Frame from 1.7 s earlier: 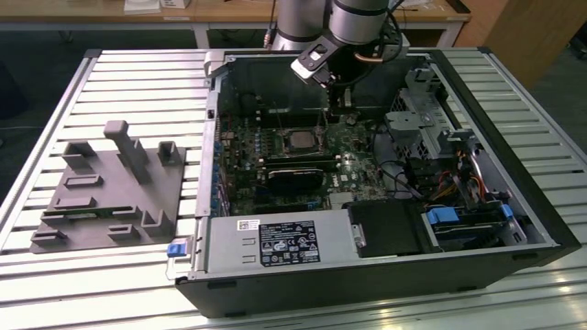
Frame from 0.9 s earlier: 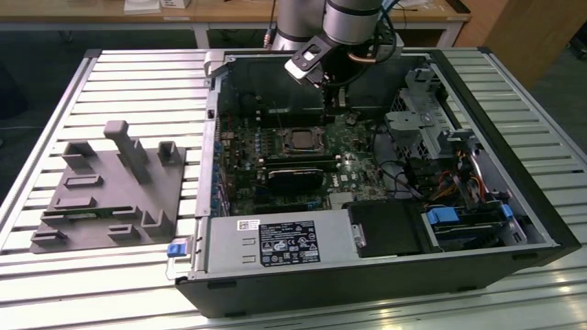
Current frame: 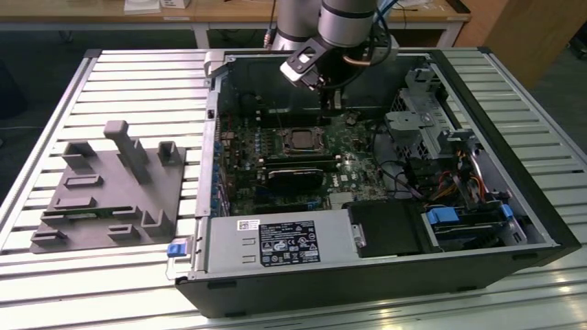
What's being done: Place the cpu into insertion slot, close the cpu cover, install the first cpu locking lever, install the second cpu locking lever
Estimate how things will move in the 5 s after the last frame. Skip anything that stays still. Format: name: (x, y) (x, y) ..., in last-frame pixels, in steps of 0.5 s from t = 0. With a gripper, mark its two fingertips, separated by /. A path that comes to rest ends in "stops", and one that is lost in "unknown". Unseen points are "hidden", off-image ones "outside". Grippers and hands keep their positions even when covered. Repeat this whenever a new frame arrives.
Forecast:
gripper: (324, 129)/(324, 129) (320, 132)/(320, 132) (316, 134)/(315, 134) (311, 136)/(311, 136) stops

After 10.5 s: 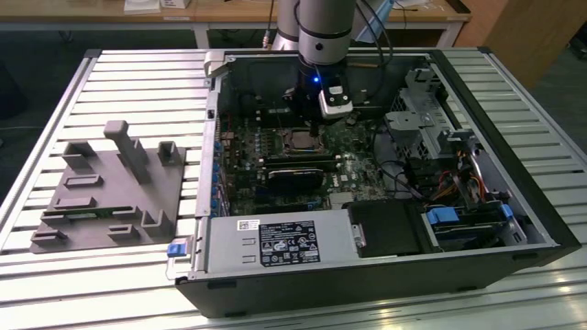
gripper: (315, 139)/(314, 139) (315, 140)/(314, 139) (314, 140)/(314, 140) (314, 140)/(314, 140) (314, 140)/(314, 140) (313, 140)/(313, 140) (309, 141)/(309, 141) (304, 142)/(304, 142) (299, 142)/(299, 142) (294, 143)/(294, 143) (292, 144)/(292, 144)

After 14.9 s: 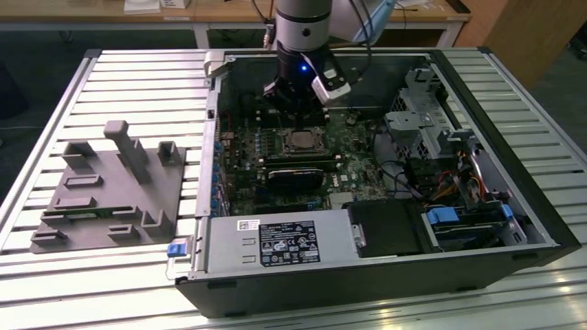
gripper: (299, 132)/(299, 132) (297, 133)/(297, 133) (294, 133)/(294, 133) (292, 133)/(292, 133) (291, 133)/(291, 133) (290, 133)/(290, 133) stops

